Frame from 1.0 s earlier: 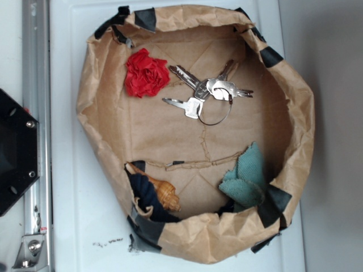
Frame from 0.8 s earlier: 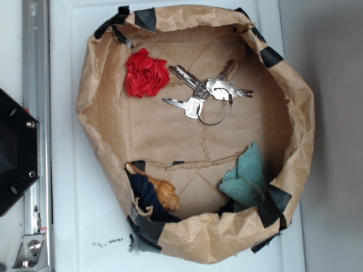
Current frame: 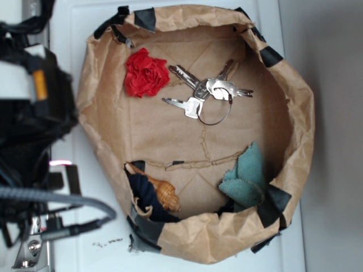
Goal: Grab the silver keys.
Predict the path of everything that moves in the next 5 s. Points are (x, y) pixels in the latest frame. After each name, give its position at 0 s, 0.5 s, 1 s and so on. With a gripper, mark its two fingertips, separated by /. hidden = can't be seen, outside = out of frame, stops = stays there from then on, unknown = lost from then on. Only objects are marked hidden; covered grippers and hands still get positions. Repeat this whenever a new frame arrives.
black robot gripper: (37, 57)/(58, 175) (103, 71)/(120, 168) (116, 74)/(133, 167) (160, 78)/(166, 166) (180, 80)/(183, 163) (193, 80)/(196, 160) (204, 80)/(206, 157) (213, 79)/(215, 150) (220, 71)/(216, 129) (213, 80)/(209, 110) (209, 86)/(205, 98)

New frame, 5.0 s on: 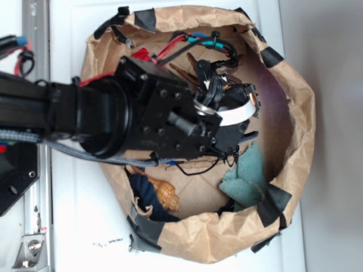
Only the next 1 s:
black robot gripper: (209, 86)/(205, 98) (203, 97)/(200, 108) (192, 109)/(193, 119)

